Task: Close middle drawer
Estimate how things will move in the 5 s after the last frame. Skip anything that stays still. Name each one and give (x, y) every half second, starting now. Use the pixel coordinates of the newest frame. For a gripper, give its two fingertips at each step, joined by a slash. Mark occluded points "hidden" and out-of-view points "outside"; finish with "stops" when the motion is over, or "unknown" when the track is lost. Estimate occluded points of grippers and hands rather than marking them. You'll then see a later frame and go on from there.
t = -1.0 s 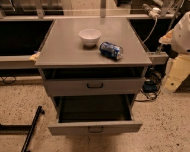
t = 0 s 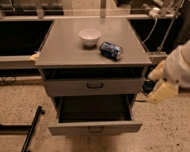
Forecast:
robot gripper: (148, 77)/(148, 100) (139, 92)/(139, 107) (129, 107)/(129, 115) (123, 120)/(123, 122) (125, 129)/(125, 132) (121, 132)/(121, 134) (119, 134)/(119, 136) (119, 133)/(120, 136) (119, 129)/(119, 132) (118, 126)/(118, 128) (118, 121)/(118, 124)

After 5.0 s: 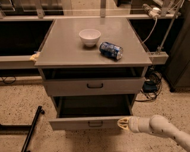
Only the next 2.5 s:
grey drawer with black handle: (95, 111) (95, 108) (95, 106) (94, 103) stops
robot gripper: (118, 121)/(118, 124) (117, 117)/(117, 119) (117, 113)/(117, 115) (116, 108)/(116, 111) (116, 107)/(116, 109) (117, 112)/(117, 114)

